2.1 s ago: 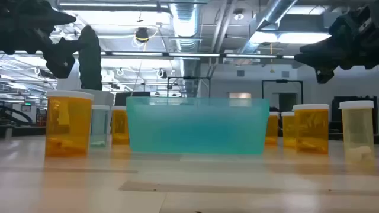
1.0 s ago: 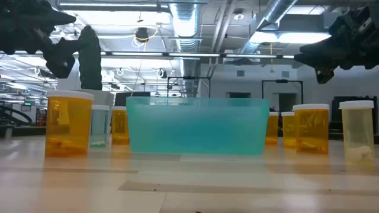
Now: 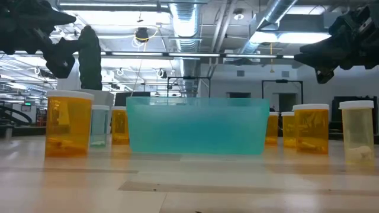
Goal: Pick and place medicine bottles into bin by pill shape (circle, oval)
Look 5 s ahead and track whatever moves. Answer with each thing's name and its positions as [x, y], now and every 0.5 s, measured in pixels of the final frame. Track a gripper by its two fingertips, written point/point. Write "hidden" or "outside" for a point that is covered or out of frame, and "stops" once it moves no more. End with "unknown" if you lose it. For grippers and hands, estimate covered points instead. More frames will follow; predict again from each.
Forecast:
amber pill bottle: [270, 128] [270, 128] [270, 128] [270, 128] [270, 128] [270, 128] [270, 128] [271, 128] [262, 107] [234, 80] hidden
robot's left gripper: [89, 42]/[78, 21] [90, 42]/[79, 22] [96, 59]/[97, 41] [92, 58]/[94, 41] [93, 28]/[90, 4] [95, 31]/[94, 6] [96, 33]/[94, 8] [96, 35]/[95, 10] [96, 36]/[95, 11] [96, 37]/[95, 13] [96, 39]/[96, 15]
robot's right gripper: [300, 52]/[295, 59] [300, 52]/[295, 59] [297, 50]/[294, 60] [295, 25]/[293, 38] [278, 44]/[279, 56] [263, 89]/[263, 93] [260, 116]/[262, 115] [263, 119]/[265, 118] [260, 103]/[263, 103] [225, 63]/[229, 65] [206, 96]/[212, 97]

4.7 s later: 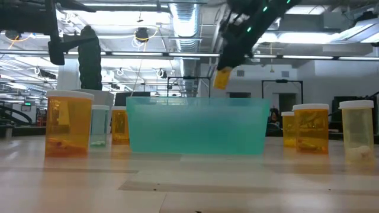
robot's left gripper: [96, 38]/[96, 13] [95, 40]/[96, 17] [94, 42]/[96, 19] [94, 43]/[96, 20] [94, 42]/[96, 19] [95, 41]/[96, 18] [95, 42]/[96, 18] [94, 44]/[96, 21] [94, 49]/[97, 26] stops
robot's right gripper: [215, 72]/[220, 73] [206, 105]/[212, 105] [208, 115]/[215, 114] [207, 119]/[215, 118] [204, 114]/[214, 112] [204, 77]/[213, 78] [239, 34]/[241, 46] [284, 60]/[278, 76] [339, 66]/[308, 85] [337, 88]/[299, 98] [329, 110]/[295, 114]

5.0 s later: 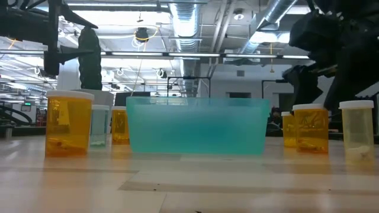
amber pill bottle: [312, 128] [310, 128] [304, 124] [276, 107] [247, 90] [230, 80] hidden hidden hidden hidden hidden
robot's right gripper: [329, 110]/[295, 114] [325, 116]/[297, 119] [315, 110]/[297, 113] [289, 79]/[275, 85] [240, 53]/[239, 57] [224, 85]/[226, 86] [218, 103]/[221, 104] [218, 115]/[222, 115] [219, 115]/[223, 116] [219, 115]/[223, 115] [206, 63]/[210, 66]

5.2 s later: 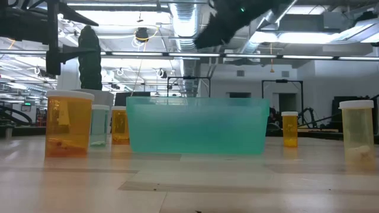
translucent green bin: [197, 125] [197, 125] [197, 125] [197, 125] [197, 125] [197, 125] [199, 125] [208, 125] [231, 125] [237, 125] [246, 126]
robot's right gripper: [192, 41]/[195, 46] [147, 42]/[151, 49] [118, 74]/[124, 77] [120, 88]/[127, 89] [116, 105]/[122, 105] [119, 105]/[125, 106] [118, 105]/[125, 105] [117, 108]/[123, 108] [114, 106]/[121, 106] [116, 110]/[121, 111] [123, 131]/[127, 130]

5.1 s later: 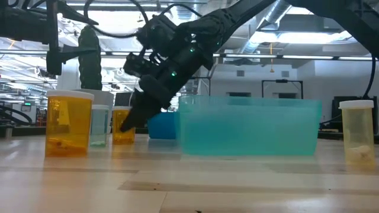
robot's right gripper: [120, 129]/[125, 128] [113, 111]/[119, 112] [117, 114]/[121, 114] [129, 70]/[132, 75] [163, 72]/[167, 76] [179, 103]/[183, 105] [179, 113]/[184, 113] [181, 113]/[186, 112] stops

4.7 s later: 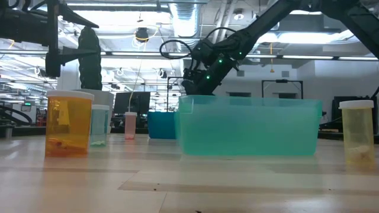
robot's right gripper: [182, 111]/[188, 112] [182, 113]/[188, 113] [183, 117]/[189, 117] [183, 118]/[190, 118] [182, 115]/[189, 115] [184, 85]/[188, 88] [142, 27]/[140, 37] [94, 40]/[88, 54] [44, 49]/[56, 63] [53, 62]/[65, 73] [52, 65]/[68, 77]

